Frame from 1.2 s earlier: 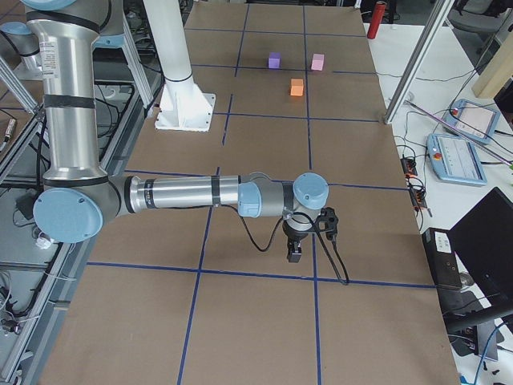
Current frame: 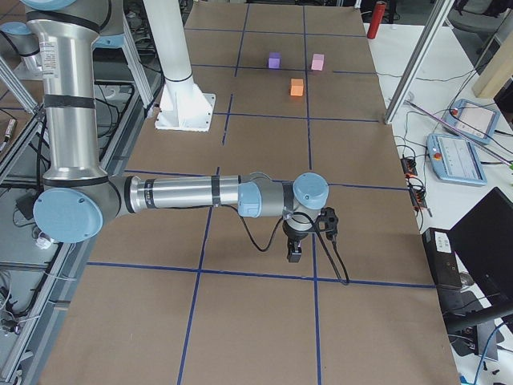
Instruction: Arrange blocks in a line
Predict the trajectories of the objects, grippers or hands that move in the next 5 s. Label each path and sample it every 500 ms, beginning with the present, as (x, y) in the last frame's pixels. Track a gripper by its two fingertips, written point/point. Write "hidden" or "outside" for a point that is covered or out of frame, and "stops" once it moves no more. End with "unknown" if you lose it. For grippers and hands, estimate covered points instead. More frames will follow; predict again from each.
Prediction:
orange block: (297, 87) (297, 87) (297, 87) (297, 87) (297, 87) (297, 87) (298, 74) (297, 63) stops
right gripper: outside outside (306, 62)/(306, 55) (303, 71)/(303, 64) (299, 81)/(300, 74) (295, 92)/(296, 84) (296, 78)/(297, 71) (295, 68)/(296, 61) (292, 62)/(292, 55) (294, 44)/(295, 38) (296, 26)/(297, 20)

